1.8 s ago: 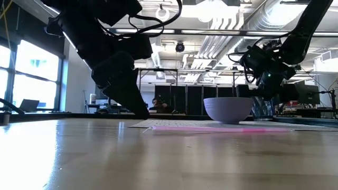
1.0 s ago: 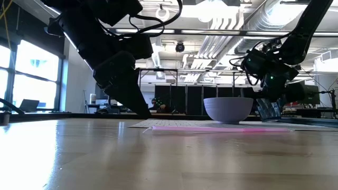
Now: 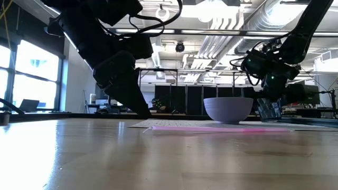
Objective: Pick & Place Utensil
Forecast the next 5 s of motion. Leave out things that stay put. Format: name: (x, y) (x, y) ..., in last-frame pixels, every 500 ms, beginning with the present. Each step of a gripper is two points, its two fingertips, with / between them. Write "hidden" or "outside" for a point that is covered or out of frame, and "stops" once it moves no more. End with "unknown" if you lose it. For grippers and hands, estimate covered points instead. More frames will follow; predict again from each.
robot's left gripper: (145, 114)/(150, 118) (145, 114)/(150, 118) (145, 114)/(150, 118) (145, 114)/(150, 118) (146, 113)/(152, 116) (151, 103)/(156, 106) (152, 84)/(150, 81) (141, 66)/(130, 61) (130, 74)/(119, 68) (127, 76)/(117, 74) (126, 76)/(117, 74)
robot's right gripper: (257, 108)/(279, 107) (257, 109)/(280, 109) (258, 115)/(282, 115) (262, 108)/(287, 109) (257, 104)/(281, 109) (251, 94)/(269, 100) (229, 58)/(239, 71) (217, 37)/(219, 57) (167, 87)/(161, 93) (162, 127)/(160, 125) (169, 131)/(168, 130)

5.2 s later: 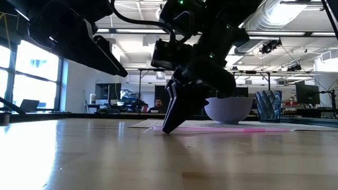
pink wrapped straw: (220, 129) (226, 106) (239, 64) (258, 55) (261, 58) (259, 67) (256, 78) (253, 89) stops
robot's left gripper: (127, 75)/(118, 73) (127, 75)/(118, 73) (127, 76)/(117, 73) (125, 78)/(111, 73) stops
robot's right gripper: (169, 132)/(169, 131) (162, 108)/(162, 108) (198, 27)/(198, 27) (252, 9)/(252, 9) (251, 27)/(251, 27) (251, 41)/(252, 41) (253, 51)/(261, 49) (225, 40)/(233, 41) (207, 46)/(211, 51) outside outside

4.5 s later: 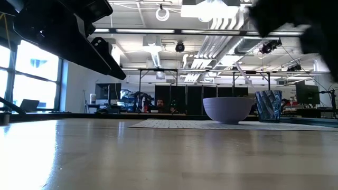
wooden-handled spoon: hidden hidden hidden hidden hidden hidden hidden hidden (329, 134) (319, 132) (311, 127)
robot's right gripper: outside outside outside outside outside outside outside outside outside (337, 139)/outside (334, 141)/(336, 139)

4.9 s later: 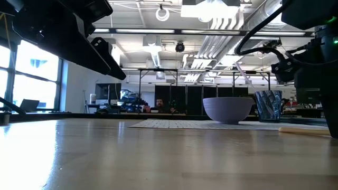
wooden-handled spoon: (319, 132) (280, 109) (252, 99) (225, 89) (215, 95) (216, 101) (217, 101) (217, 101) (217, 101) (208, 101) (208, 100)
robot's right gripper: (337, 142)/outside (293, 113)/(295, 113) (219, 66)/(222, 66) (205, 70)/(206, 70) (215, 95)/(216, 95) (215, 100)/(218, 99) (220, 81)/(225, 81) (261, 93)/(268, 93) (253, 101)/(261, 102) (240, 100)/(246, 102) (238, 79)/(244, 82)

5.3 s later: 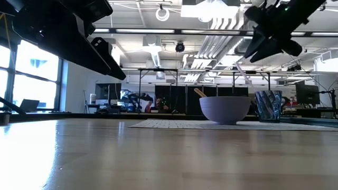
robot's right gripper: (245, 58)/(250, 62) (304, 52)/(307, 61) outside outside outside outside outside outside outside outside outside

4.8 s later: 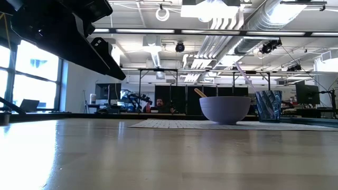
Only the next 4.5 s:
red-handled fork: hidden hidden hidden hidden hidden hidden hidden (320, 93) (273, 70) (215, 40)
robot's right gripper: outside outside outside outside outside outside outside outside (267, 77)/(268, 79) (211, 40)/(213, 41)

